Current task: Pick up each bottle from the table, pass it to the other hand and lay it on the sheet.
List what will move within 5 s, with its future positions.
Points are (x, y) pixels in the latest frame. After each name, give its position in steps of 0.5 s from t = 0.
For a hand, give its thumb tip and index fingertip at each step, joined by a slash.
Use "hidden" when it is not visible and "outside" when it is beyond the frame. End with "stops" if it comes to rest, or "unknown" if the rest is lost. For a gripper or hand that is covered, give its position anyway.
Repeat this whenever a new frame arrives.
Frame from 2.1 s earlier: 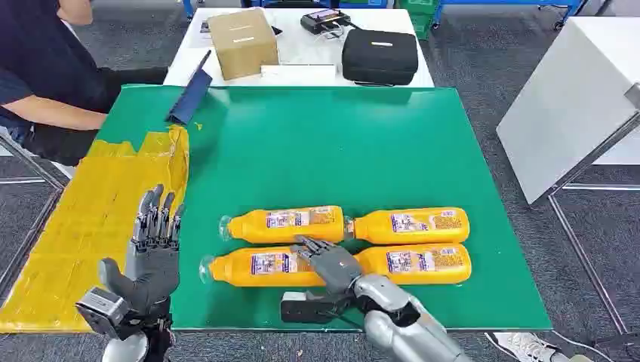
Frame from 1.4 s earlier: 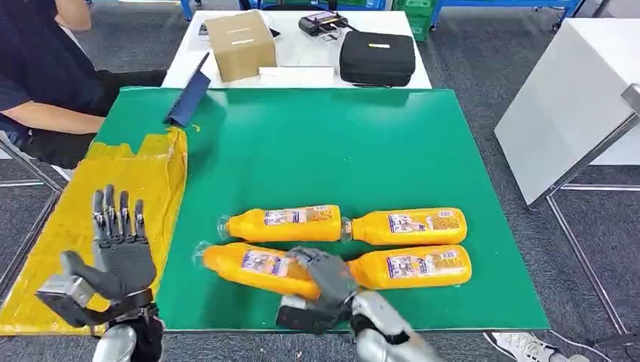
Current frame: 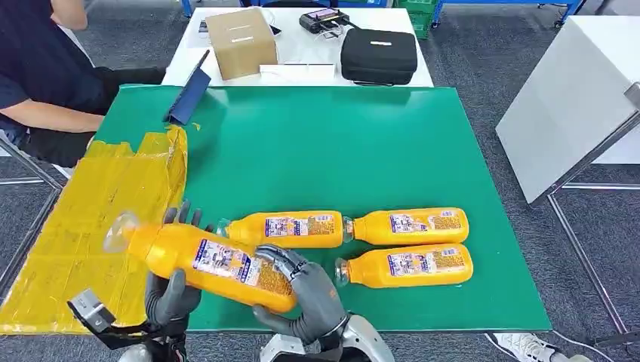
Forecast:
orange detergent bottle: (207, 264) (202, 268) (162, 256) (131, 250) (133, 259) (131, 256) (128, 256) (125, 257) (109, 253) (42, 234) (16, 173)
orange detergent bottle: (284, 229) (284, 229) (284, 229) (283, 229) (279, 230) (272, 232) (273, 215) (273, 197) (262, 192) (201, 236) (162, 269)
left robot hand: (180, 272)/(171, 209) (183, 279)/(171, 220) (173, 268)/(163, 214) (164, 265)/(159, 213) (161, 281)/(168, 223) (156, 272)/(156, 207) (119, 280)/(137, 199) (82, 288)/(117, 191) (67, 295)/(110, 188) (143, 294)/(149, 202) (189, 299)/(175, 219)
right robot hand: (255, 309)/(256, 251) (253, 315)/(252, 256) (289, 284)/(288, 229) (317, 259)/(315, 206) (309, 260)/(308, 203) (292, 258)/(296, 214) (290, 253)/(300, 205) (288, 247)/(304, 195) (280, 250)/(297, 194) (244, 286)/(245, 226) (220, 313)/(209, 247)
human hand (person's left) on the right: outside outside outside outside outside (72, 17)/(86, 23) (101, 40)/(114, 40) (131, 63)/(143, 57) (154, 82)/(166, 70) stops

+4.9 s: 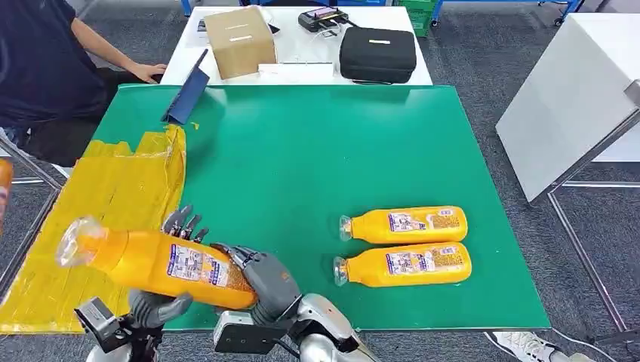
orange detergent bottle: (2, 195) (72, 85) (152, 101) (144, 104) (137, 107) (138, 110) (137, 110) (135, 108) (131, 116) (131, 116) (132, 111)
orange detergent bottle: (162, 267) (160, 278) (176, 275) (157, 269) (144, 262) (151, 252) (154, 250) (157, 251) (153, 255) (153, 255) (70, 221)
orange detergent bottle: (406, 265) (406, 265) (406, 265) (406, 265) (405, 265) (403, 265) (404, 263) (400, 254) (389, 248) (388, 248) (303, 247)
orange detergent bottle: (406, 226) (406, 226) (406, 226) (406, 226) (405, 226) (403, 226) (403, 224) (391, 211) stops
left robot hand: (189, 297)/(175, 213) (190, 306)/(174, 243) (209, 302)/(193, 242) (180, 293)/(173, 239) (160, 284)/(158, 234) (170, 273)/(164, 220) (161, 270)/(164, 221) (149, 267)/(174, 222) (152, 262)/(178, 215) (151, 254)/(175, 208) (185, 272)/(185, 226)
right robot hand: (220, 311)/(210, 246) (218, 320)/(207, 253) (226, 315)/(214, 251) (326, 293)/(329, 227) (413, 278)/(426, 211) (442, 291)/(444, 226) (441, 295)/(438, 244) (409, 279)/(397, 234) (396, 273)/(386, 230) (394, 272)/(385, 230) (309, 280)/(312, 229)
human hand (person's right) on the left: outside (88, 106)/(106, 124) (150, 113)/(162, 133) (135, 114)/(144, 129) (124, 115)/(131, 126) (130, 116)/(138, 127) (131, 114)/(139, 125) (128, 114)/(136, 125) (98, 127)/(103, 137) (130, 236)/(115, 261) (55, 193)/(61, 224)
human hand (person's left) on the right: (157, 83)/(168, 71) (156, 83)/(167, 71) (155, 79)/(167, 69) (157, 81)/(168, 70) (158, 84)/(168, 71) (160, 90)/(169, 77) (161, 89)/(170, 75) (159, 87)/(167, 73) (153, 95)/(162, 82) (152, 96)/(161, 84) (154, 89)/(163, 76)

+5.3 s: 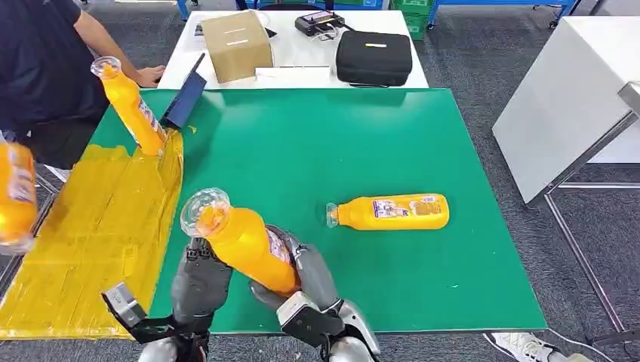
orange detergent bottle: (14, 198) (35, 111) (80, 109) (104, 108) (104, 108) (104, 108) (102, 109) (106, 108) (112, 107) stops
orange detergent bottle: (247, 247) (250, 244) (250, 251) (253, 259) (253, 266) (251, 261) (144, 237) (133, 235) (168, 242) (169, 235) (168, 233)
left robot hand: (207, 284)/(192, 238) (224, 285)/(213, 221) (247, 284)/(235, 210) (265, 285)/(262, 226) (266, 290)/(263, 235) (265, 281)/(258, 232) (180, 246)/(160, 200) (174, 247)/(162, 199) (210, 265)/(211, 211) (236, 253)/(235, 204) (245, 241)/(249, 198)
right robot hand: (253, 286)/(264, 228) (253, 287)/(270, 231) (254, 294)/(269, 239) (256, 299)/(272, 250) (254, 303)/(272, 256) (262, 298)/(280, 240) (377, 287)/(391, 230) (432, 262)/(442, 209) (453, 231)/(460, 186) (420, 226)/(429, 177) (412, 235)/(413, 185)
human hand (person's right) on the left: (5, 165)/(25, 200) (52, 105)/(77, 128) (87, 104)/(106, 116) (112, 97)/(130, 99) (143, 82)/(162, 84) (143, 81)/(163, 83) (137, 84)/(155, 85) (136, 87)/(154, 88) (138, 91)/(156, 93) (135, 92)/(153, 95) (88, 137)/(95, 150)

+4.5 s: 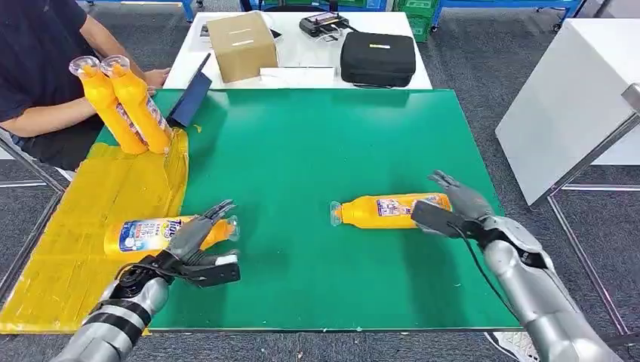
orange detergent bottle: (138, 107) (138, 107) (146, 109) (150, 110) (140, 107) stops
orange detergent bottle: (169, 235) (168, 233) (158, 229) (53, 207) (39, 126) (63, 109) (77, 106) stops
orange detergent bottle: (393, 212) (393, 212) (397, 218) (404, 223) (344, 220) (284, 235) (254, 246) (259, 254) (261, 258) (260, 260) (215, 244)
left robot hand: (236, 253)/(235, 204) (245, 241)/(249, 198) (264, 228)/(274, 181) (266, 208)/(286, 169) (181, 220)/(223, 182) (203, 260)/(226, 190) (246, 289)/(239, 195) (271, 299)/(264, 202) (274, 297)/(272, 219) (273, 296)/(273, 225) (243, 271)/(233, 210)
right robot hand: (420, 226)/(429, 177) (412, 235)/(413, 185) (402, 239)/(400, 200) (403, 245)/(403, 208) (347, 256)/(358, 212) (285, 272)/(303, 221) (251, 281)/(277, 230) (251, 286)/(285, 243) (251, 290)/(285, 247) (250, 291)/(284, 248) (273, 310)/(289, 238)
human hand (person's right) on the left: (135, 92)/(153, 95) (88, 137)/(95, 150) (113, 190)/(108, 216) (54, 186)/(37, 221) (64, 134)/(72, 160) (74, 119)/(78, 139) (86, 113)/(93, 125) outside outside outside outside

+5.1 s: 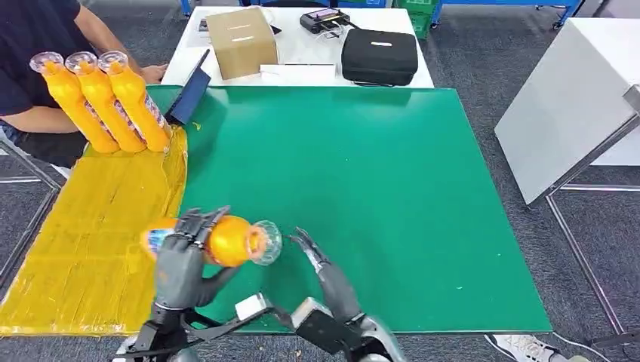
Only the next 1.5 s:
orange detergent bottle: (208, 241) (112, 223) (144, 242) (154, 248)
left robot hand: (238, 267)/(227, 208) (154, 228)/(127, 182) (175, 256)/(173, 212) (188, 266)/(187, 216)
right robot hand: (276, 313)/(290, 236) (311, 313)/(311, 246) (324, 308)/(315, 246) (331, 301)/(319, 242)

